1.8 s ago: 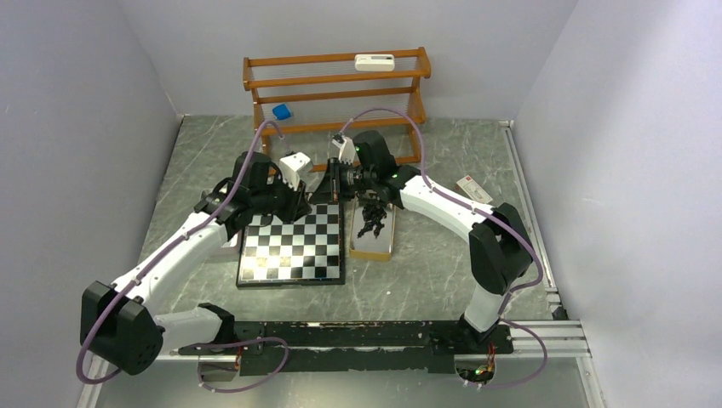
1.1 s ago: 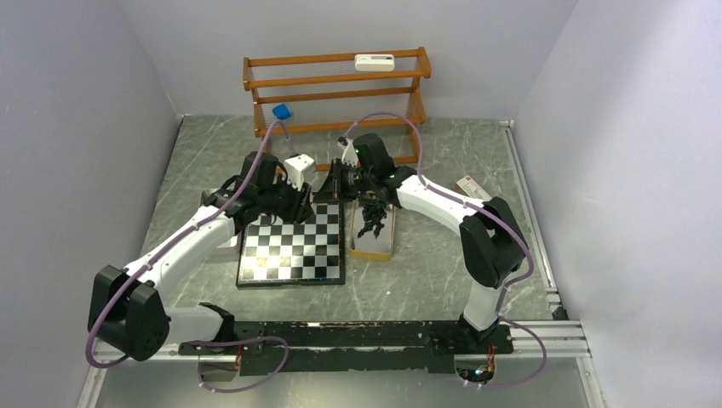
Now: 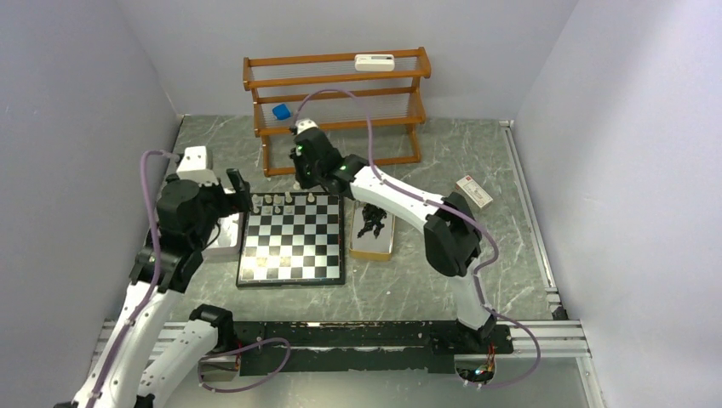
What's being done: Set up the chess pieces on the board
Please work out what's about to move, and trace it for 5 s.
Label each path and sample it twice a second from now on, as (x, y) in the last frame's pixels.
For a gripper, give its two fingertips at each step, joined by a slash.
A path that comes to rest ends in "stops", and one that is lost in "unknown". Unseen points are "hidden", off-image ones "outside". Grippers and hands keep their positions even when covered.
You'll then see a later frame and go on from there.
robot's left gripper: (210, 185)/(247, 182) (200, 189)/(238, 185) (199, 189)/(237, 185) (199, 189)/(237, 185) (199, 189)/(237, 185) (199, 188)/(237, 184) (209, 191)/(246, 187) (214, 199)/(247, 192) (195, 205)/(216, 196) (206, 214)/(216, 210) (214, 220)/(222, 217)
robot's right gripper: (298, 178)/(300, 177) (298, 190)/(300, 189) (299, 191)/(300, 190) (297, 193)/(299, 192) (297, 193)/(299, 192) (294, 193)/(301, 190) (285, 187)/(306, 177) (307, 193)/(339, 181) (317, 211)/(347, 198) stops

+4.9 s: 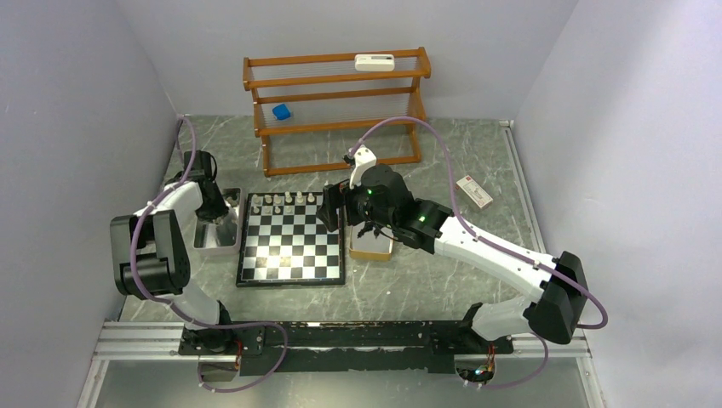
robot's left gripper: (214, 220)/(222, 217) (214, 222)/(222, 219) (217, 223)/(224, 221) (220, 223)/(224, 221) (217, 214)/(221, 213) (225, 194)/(228, 193) (271, 201)/(274, 201) (295, 209)/(298, 209) stops
robot's right gripper: (317, 213)/(347, 199) (318, 211)/(347, 197) (318, 211)/(347, 197) (318, 212)/(348, 197) (319, 209)/(349, 197) (334, 180)/(362, 177) (323, 184)/(336, 183) (308, 204)/(314, 205) (301, 203)/(305, 205) stops

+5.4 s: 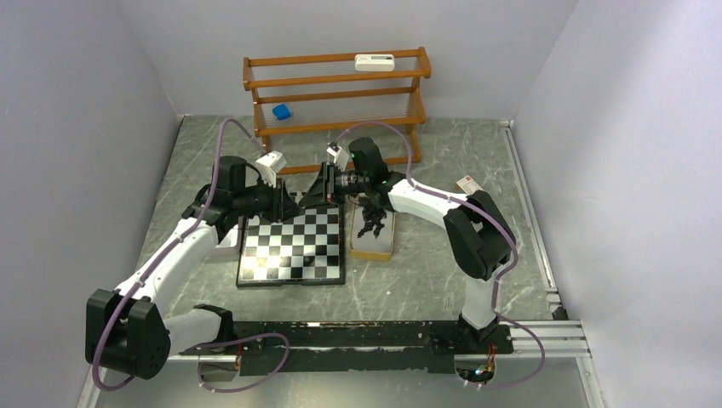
robot's left gripper: (301, 210)/(303, 211) (301, 210)/(303, 211) (300, 209)/(303, 211) (295, 207)/(307, 213) (274, 201)/(300, 207) (234, 193)/(267, 194) (224, 192)/(259, 191) (224, 192)/(259, 191) (225, 192)/(259, 192) (225, 201)/(259, 198) (199, 203)/(218, 195)
robot's right gripper: (299, 205)/(303, 206) (299, 205)/(303, 207) (300, 206)/(301, 207) (302, 206)/(303, 206) (323, 191)/(323, 191) (331, 199)/(331, 199) (332, 203)/(332, 203) (332, 206)/(333, 206) (330, 208)/(338, 205) (317, 194)/(340, 186) (325, 180)/(356, 170)

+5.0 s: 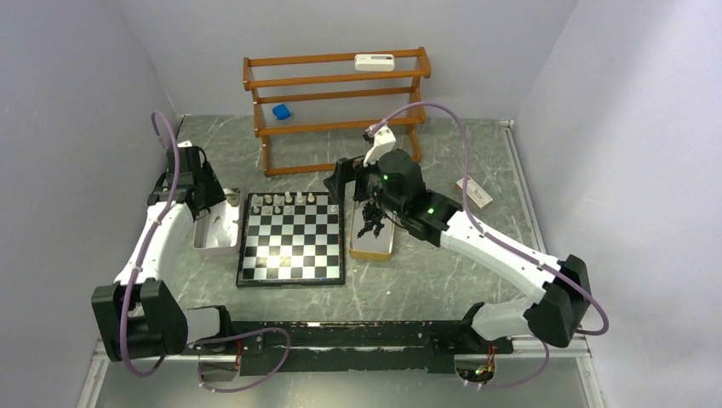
robot's left gripper: (199, 204)/(217, 196) (211, 218)/(220, 215) (210, 223)/(219, 219) (212, 220)/(221, 217) (215, 221)/(225, 218) (219, 218)/(229, 215) (212, 214)/(225, 210) (214, 216)/(223, 213) (216, 217)/(223, 215) (214, 218)/(225, 215) (217, 220)/(231, 217)

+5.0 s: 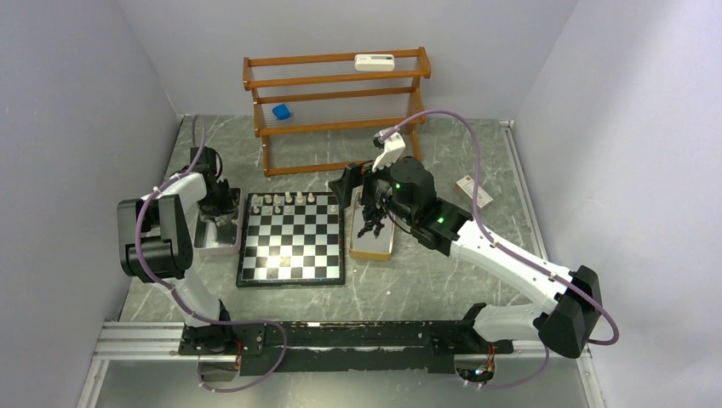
robot's left gripper: (217, 220)/(231, 217) (216, 223)/(229, 220) (211, 225)/(225, 220) (214, 236)/(224, 233) (219, 229)/(223, 228) (219, 219)/(222, 218) (230, 187)/(233, 186) (291, 196)/(293, 197) (310, 210)/(312, 212) stops
robot's right gripper: (330, 183)/(361, 171) (331, 182)/(362, 171) (330, 182)/(361, 171) (330, 183)/(361, 172) (331, 184)/(361, 173) (328, 190)/(358, 179) (328, 187)/(356, 180) (320, 177)/(327, 176) (308, 199)/(313, 200) (310, 204)/(316, 205) (313, 208)/(318, 209)

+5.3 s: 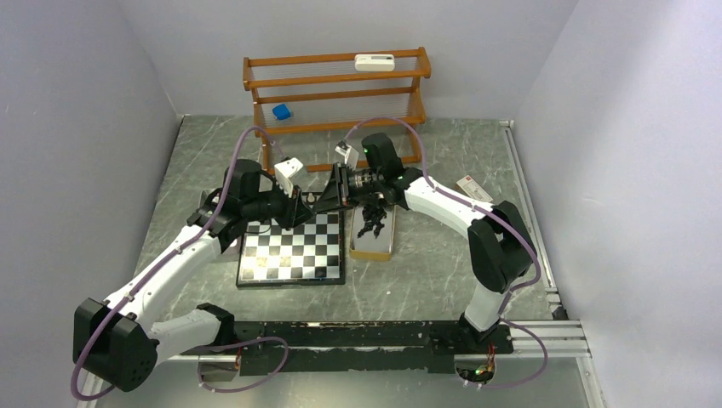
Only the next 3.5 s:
robot's left gripper: (314, 213)/(316, 215) (314, 213)/(316, 215) (307, 208)/(316, 216) (272, 198)/(300, 203) (228, 206)/(256, 197) (208, 217)/(237, 203) stops
robot's right gripper: (313, 209)/(317, 210) (314, 209)/(315, 210) (314, 205)/(314, 205) (317, 192)/(317, 192) (298, 205)/(299, 204) stops

